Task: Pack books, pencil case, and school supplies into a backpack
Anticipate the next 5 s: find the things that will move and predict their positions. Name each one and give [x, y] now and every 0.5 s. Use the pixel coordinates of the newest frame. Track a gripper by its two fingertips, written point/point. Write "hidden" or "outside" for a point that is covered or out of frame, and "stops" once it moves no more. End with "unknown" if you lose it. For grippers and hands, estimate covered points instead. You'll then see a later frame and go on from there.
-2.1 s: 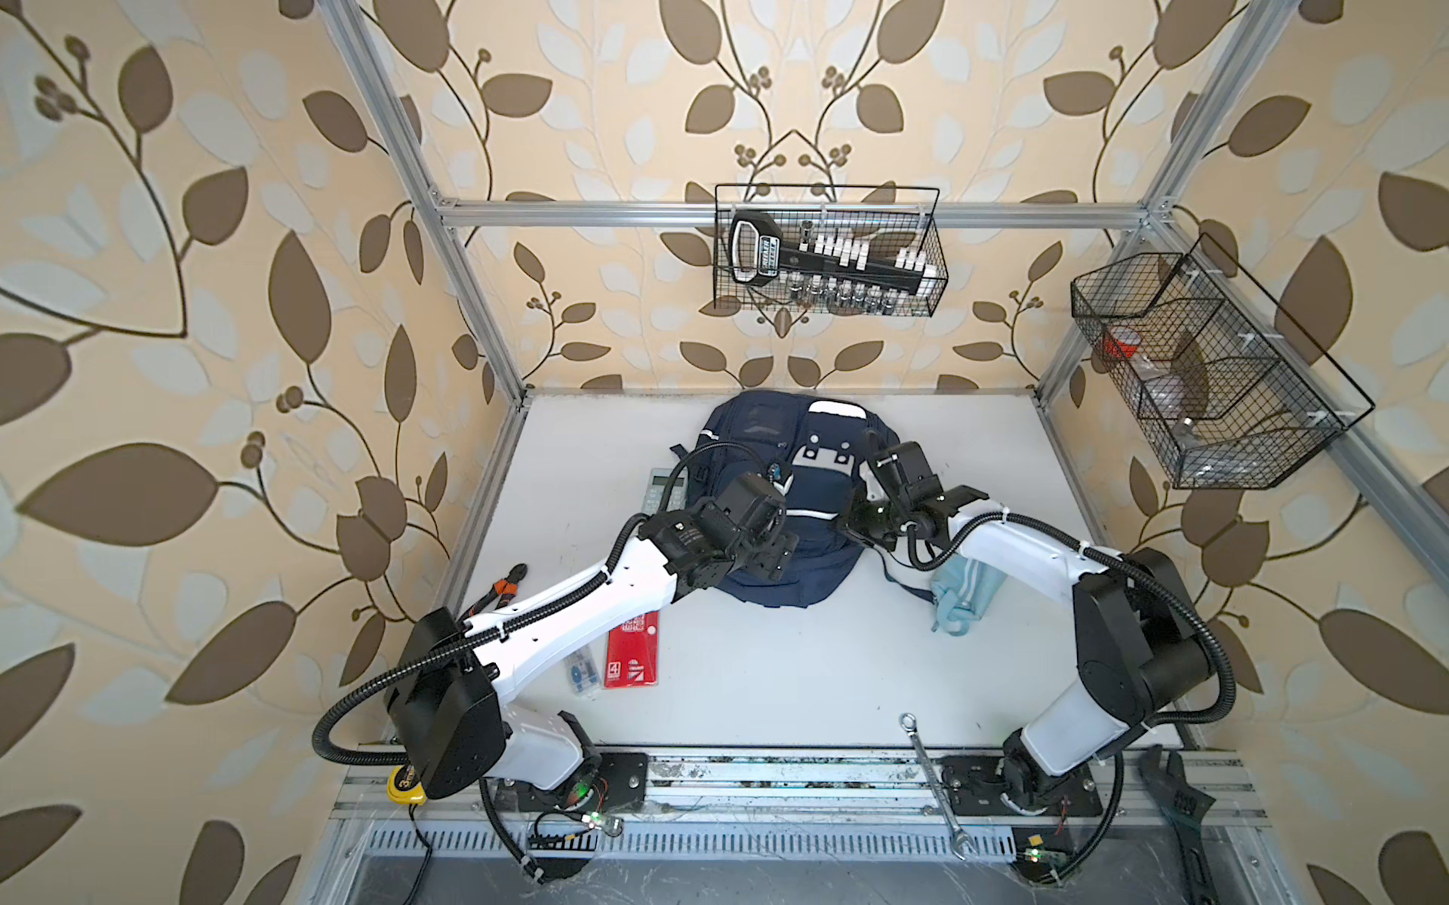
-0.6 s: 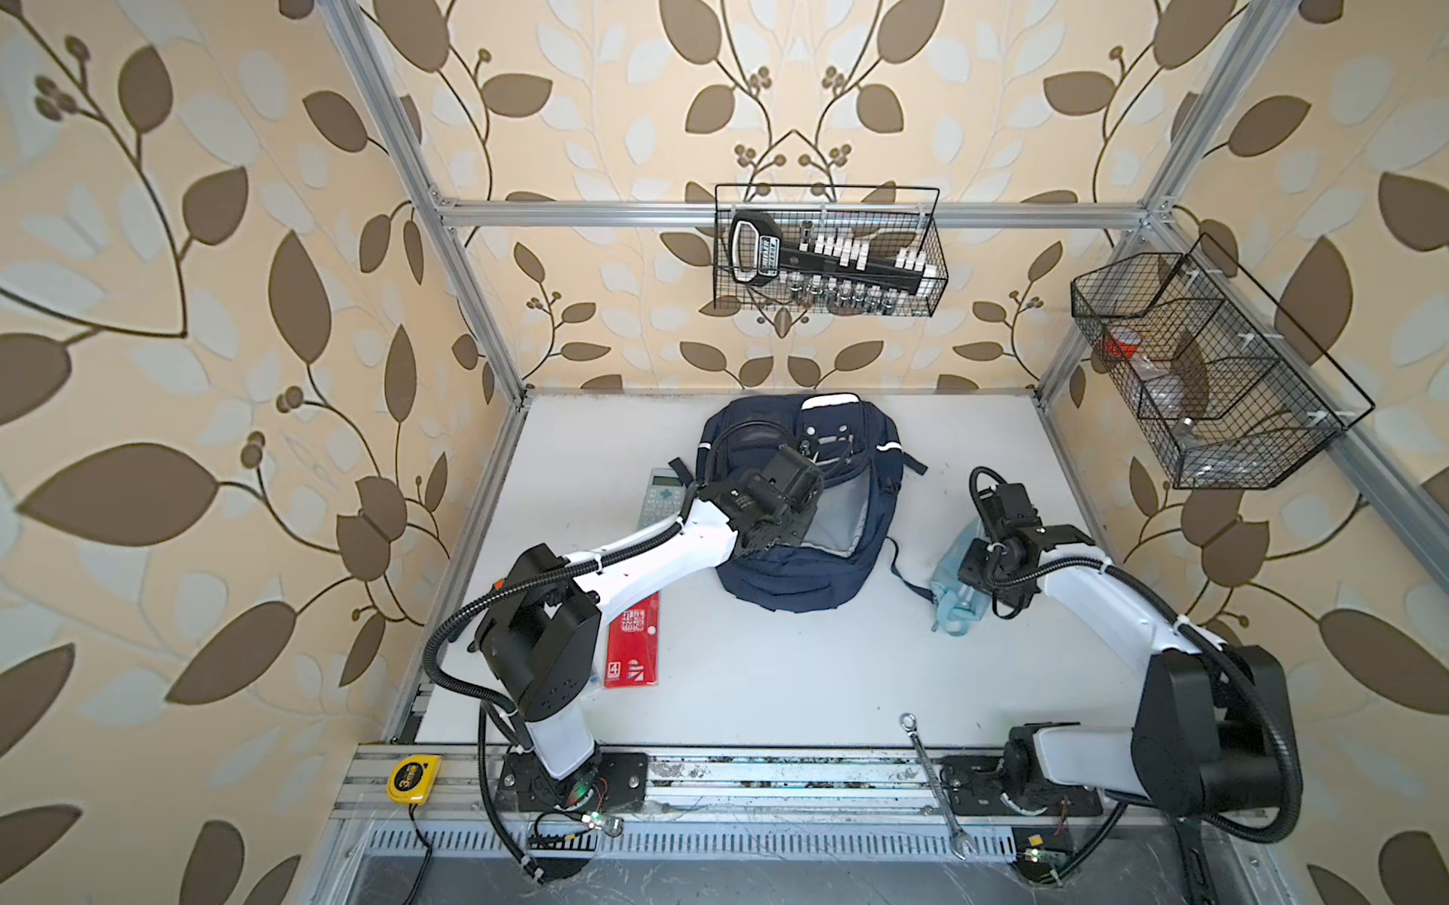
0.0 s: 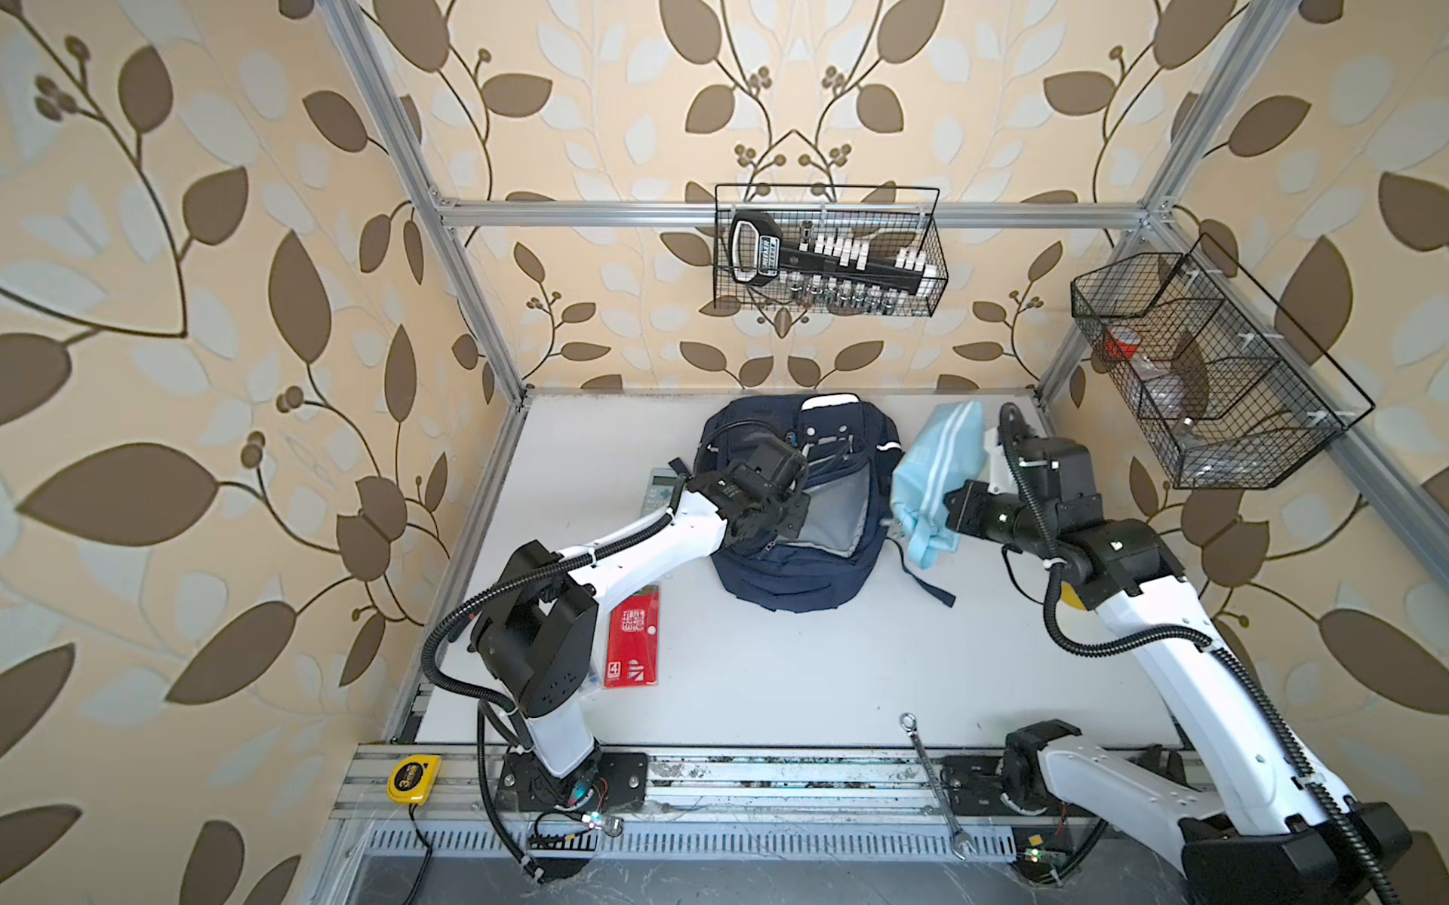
light blue pencil pouch: [935, 482] [862, 521] [835, 529] hidden hidden hidden hidden hidden hidden hidden hidden
pale blue calculator: [661, 505] [661, 505] [661, 505] [651, 518] [638, 535] [635, 539] stops
robot's left gripper: [789, 505]/[791, 506] [796, 504]/[798, 505] [796, 508]/[798, 509] [809, 508]/[811, 509] [821, 519]/[823, 520] [780, 509]/[833, 524] [592, 534]/[650, 519] [609, 551]/[661, 539] [608, 559]/[660, 550] [615, 556]/[653, 551] [606, 541]/[655, 535]
robot's right gripper: [944, 499]/[946, 500] [840, 556]/[841, 557] [836, 554]/[837, 555] [797, 488]/[798, 489] [802, 498]/[809, 506] [886, 475]/[913, 488] [796, 515]/[834, 512] [756, 541]/[804, 534] [753, 541]/[802, 534] [764, 531]/[808, 526] [767, 527]/[812, 522]

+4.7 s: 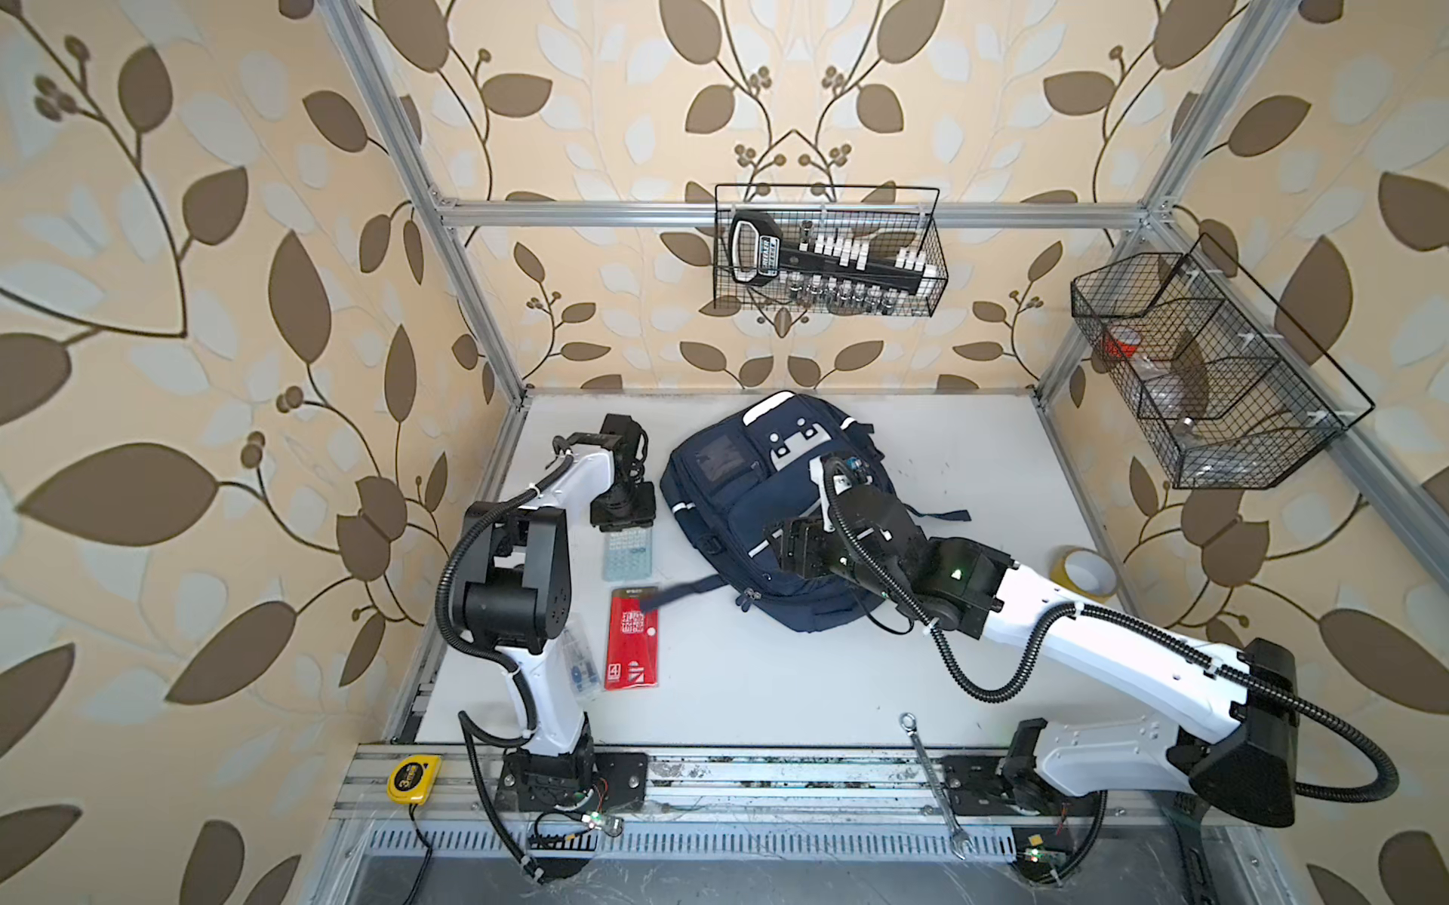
pale blue calculator: [627, 543] [627, 543] [628, 543] [629, 536] [641, 517] [700, 514] [755, 506] [931, 476] [933, 507] hidden hidden
robot's left gripper: [624, 532]/[647, 529] [601, 536]/[654, 528] [607, 563]/[659, 554] [610, 560]/[653, 552] [610, 531]/[655, 522] [677, 540]/[723, 539] [687, 546]/[740, 543] [783, 562]/[836, 583] [829, 533]/[830, 534] [823, 521]/[826, 522] [819, 517]/[841, 525]
robot's right gripper: [766, 529]/[809, 524] [763, 531]/[809, 525] [756, 532]/[800, 526] [762, 530]/[801, 525] [763, 497]/[795, 499] [701, 505]/[724, 508] [745, 490]/[750, 491] [957, 466]/[961, 471] [924, 493]/[927, 499] [814, 511]/[823, 522] [882, 497]/[900, 506]

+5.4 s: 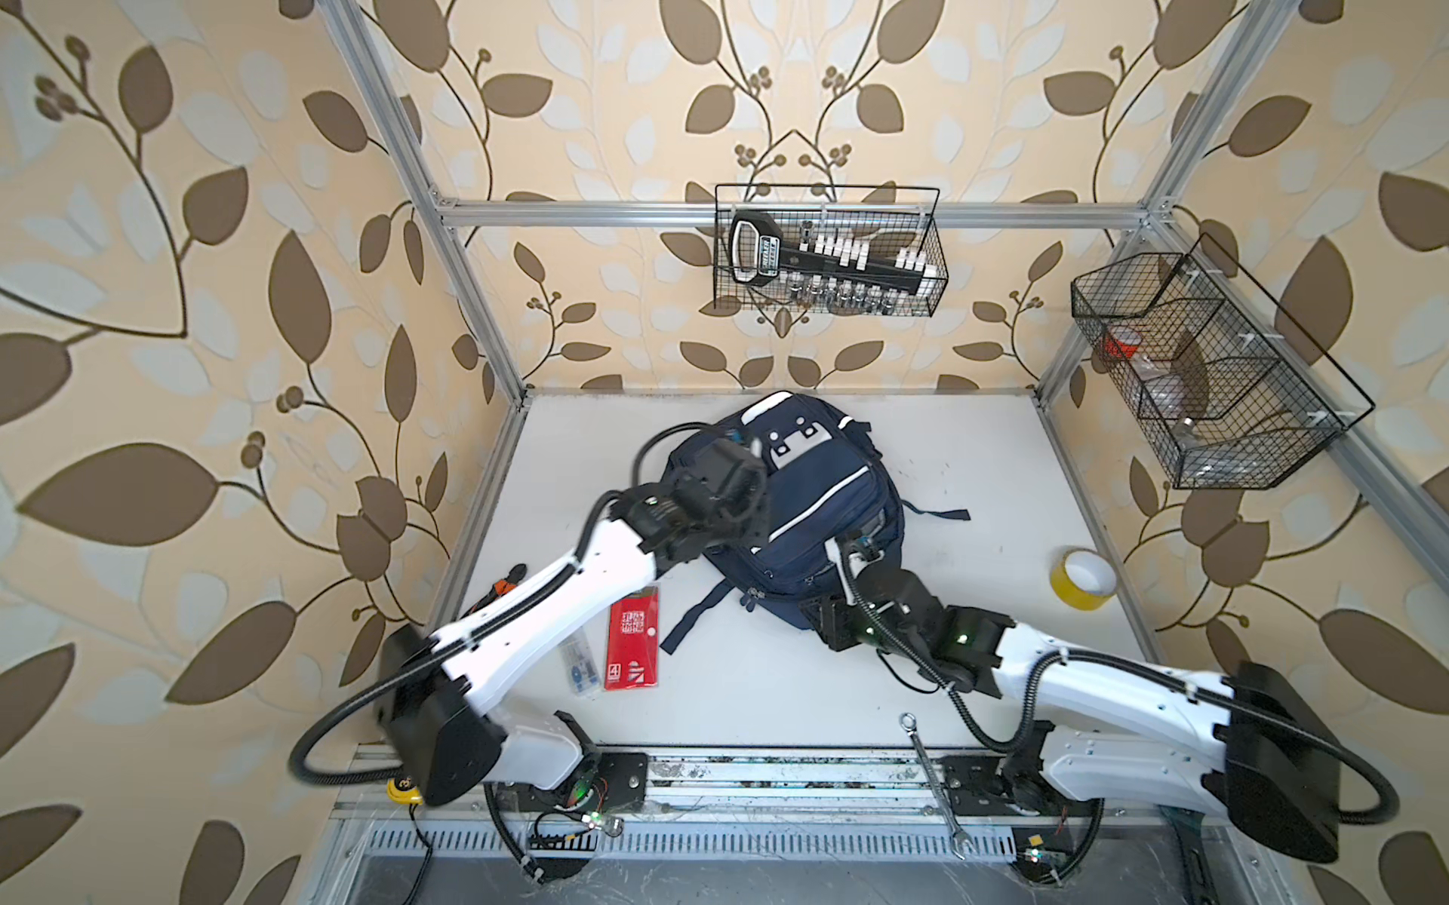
navy blue backpack: [786, 509] [786, 509] [786, 509] [784, 506] [789, 508] [797, 511] [804, 508] [784, 504] [799, 501] [837, 498] [848, 501]
robot's left gripper: [747, 513]/[773, 515] [714, 572]/[735, 571] [722, 570]/[742, 568] [723, 573]/[744, 571] [752, 586]/[800, 595] [768, 554]/[817, 583] [805, 560]/[807, 562] [769, 552]/[771, 554] [683, 491]/[716, 491] [744, 538]/[796, 547] [767, 519]/[799, 571]
robot's right gripper: [801, 606]/[821, 600] [793, 577]/[816, 571] [794, 589]/[818, 582] [804, 590]/[820, 586] [833, 568]/[835, 568] [830, 581]/[833, 579] [848, 556]/[851, 556] [894, 522]/[897, 522] [841, 544]/[843, 544] [834, 544]/[836, 544] [851, 543]/[853, 542]

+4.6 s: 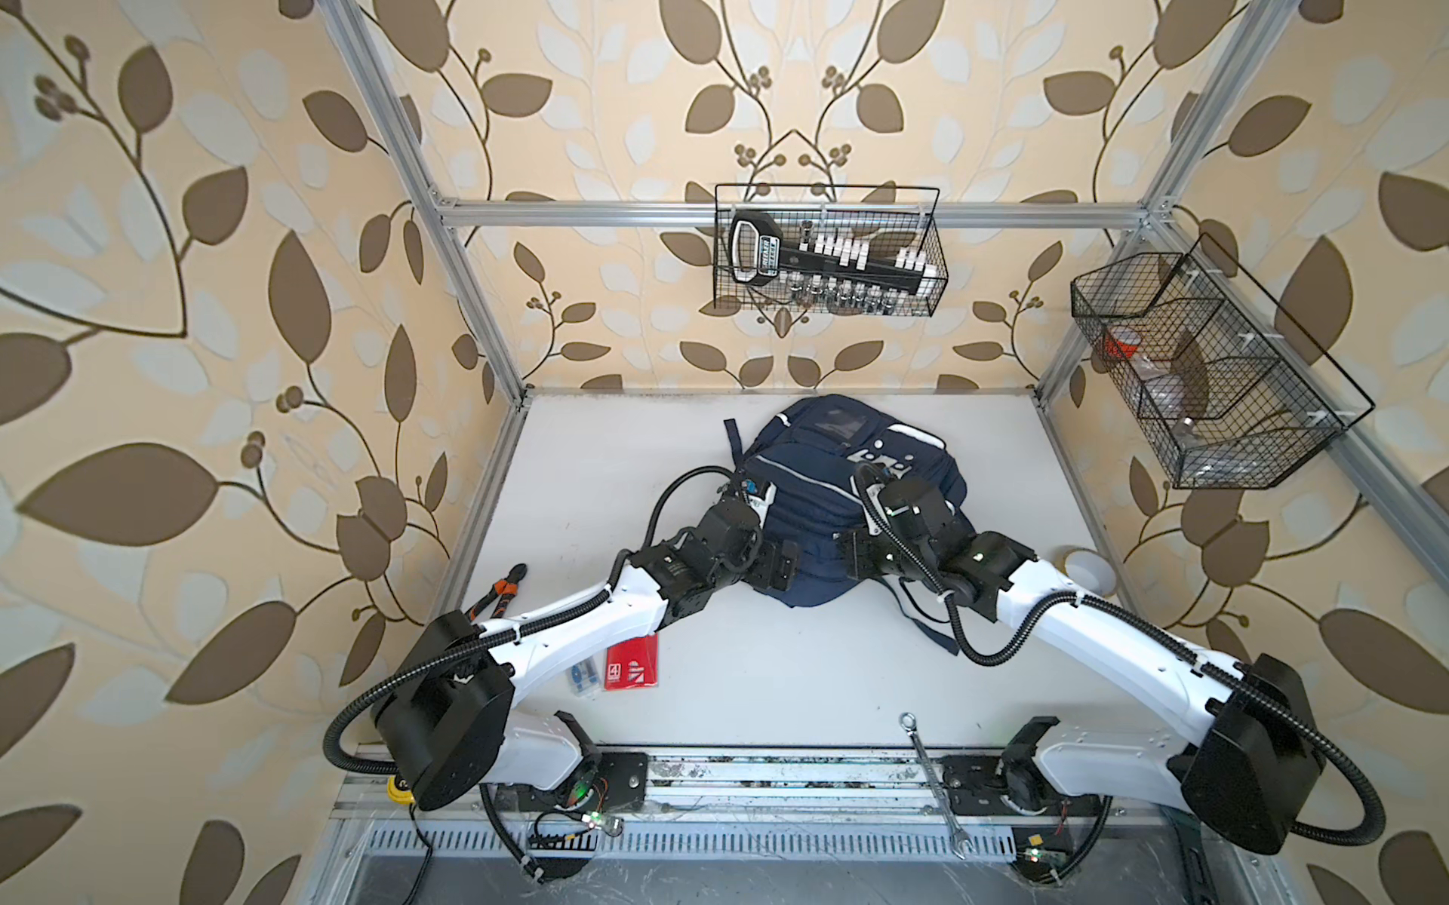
navy blue backpack: [844, 498] [849, 502] [851, 502] [851, 502] [851, 505] [853, 505] [850, 502] [798, 501] [764, 513] [761, 532] [768, 550]
robot's left gripper: [746, 534]/[798, 552] [780, 520]/[808, 573] [831, 534]/[840, 564] [822, 506]/[843, 560] [825, 493]/[845, 544] [842, 517]/[855, 563] [853, 529]/[854, 532] [815, 524]/[817, 527] [802, 527]/[804, 529] [773, 547]/[775, 550] [806, 563]/[836, 610]
robot's right gripper: [839, 542]/[841, 542] [852, 544]/[854, 544] [857, 545]/[860, 545] [865, 536]/[868, 536] [869, 546]/[871, 546] [869, 547]/[872, 546] [875, 542]/[877, 541] [868, 520]/[870, 520] [864, 512]/[866, 512] [858, 486]/[860, 486] [890, 476]/[916, 478]

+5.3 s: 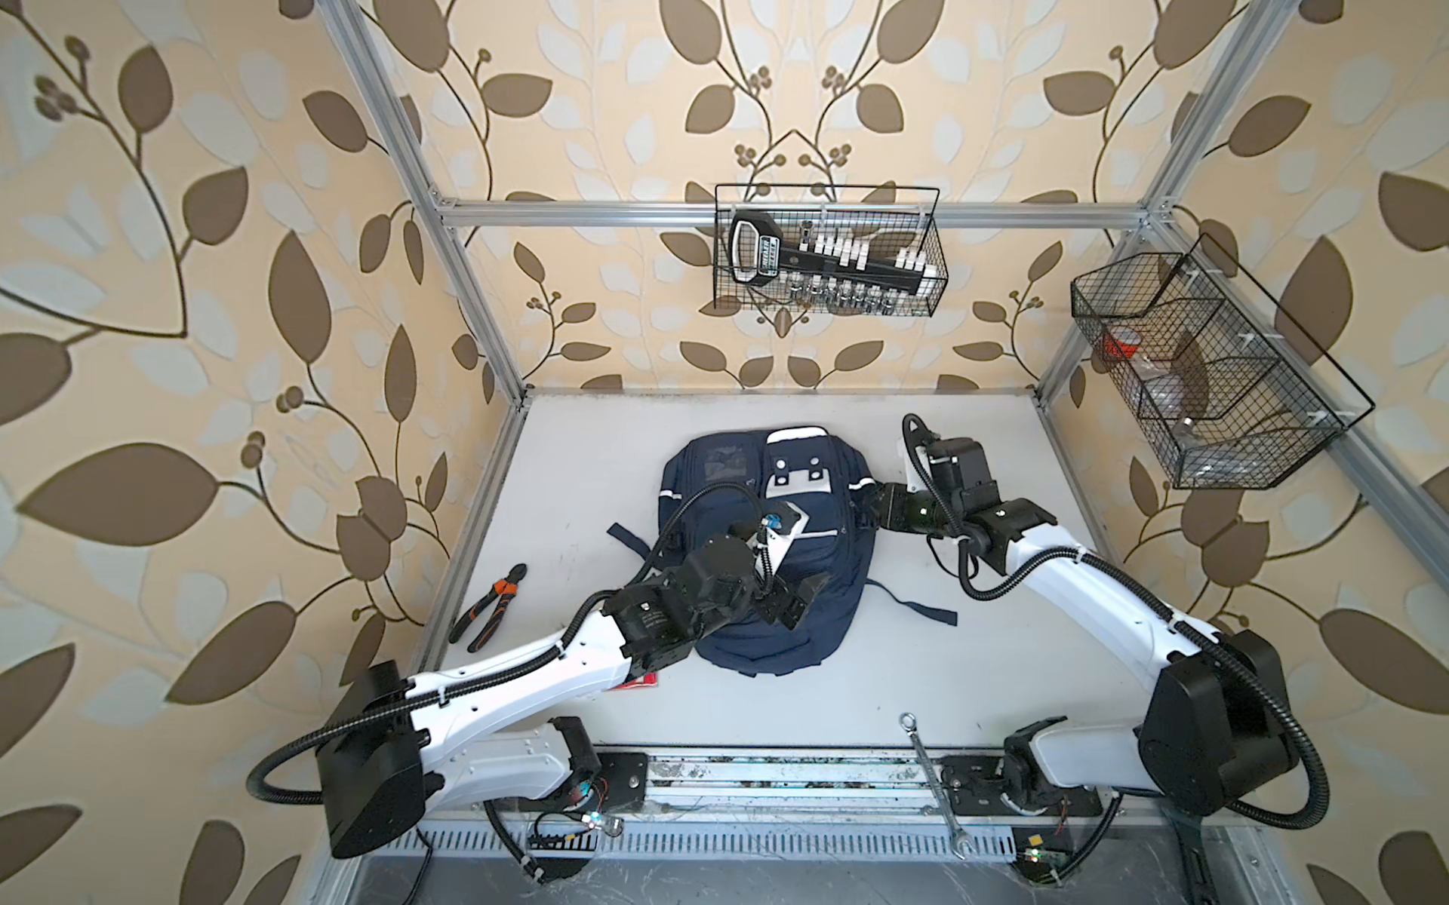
navy blue backpack: [765, 545] [765, 545] [765, 545] [767, 543] [722, 552] [704, 569] [700, 579] stops
red stationery packet: [632, 638] [632, 638] [632, 638] [632, 638] [621, 645] [614, 652] stops
robot's left gripper: [776, 534]/[825, 576] [724, 561]/[781, 581] [740, 561]/[793, 586] [786, 544]/[826, 588] [770, 543]/[771, 545] [734, 563]/[736, 565] [736, 577]/[737, 579] [731, 573]/[732, 575] [731, 568]/[732, 570] stops
robot's right gripper: [865, 501]/[880, 504] [835, 513]/[843, 517] [832, 522]/[844, 530] [841, 511]/[852, 520] [856, 516]/[868, 516] [795, 546]/[805, 535] [767, 556]/[774, 545] [754, 546]/[759, 539] [776, 526]/[777, 525] [784, 500]/[810, 491] [760, 512]/[771, 521]

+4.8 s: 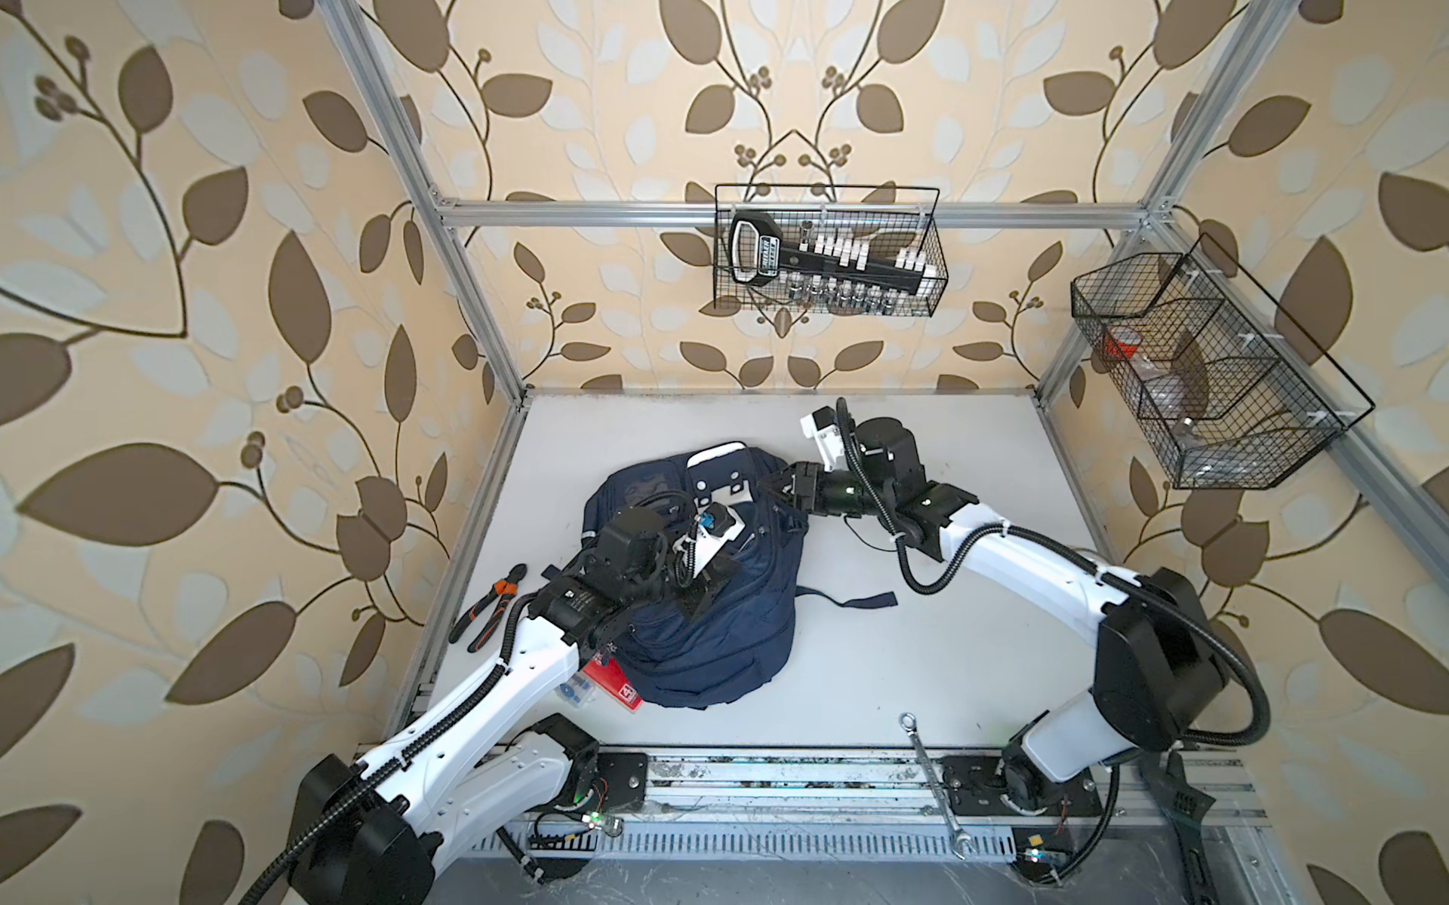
robot's left gripper: [739, 563]/[740, 565] [739, 565]/[740, 567] [739, 566]/[740, 568] [739, 571]/[740, 573] [740, 569]/[742, 571] [746, 577]/[747, 579] [746, 583]/[748, 585] [746, 583]/[747, 585] [748, 580]/[749, 582] [788, 572]/[792, 577] [660, 523]/[721, 524]
robot's right gripper: [759, 485]/[773, 488] [762, 523]/[768, 532] [762, 515]/[766, 520] [757, 528]/[756, 530] [771, 549]/[764, 546] [774, 523]/[771, 519] [778, 553]/[775, 549] [773, 569]/[770, 564] [781, 564]/[781, 563] [803, 576]/[805, 575] [807, 579]/[809, 578]

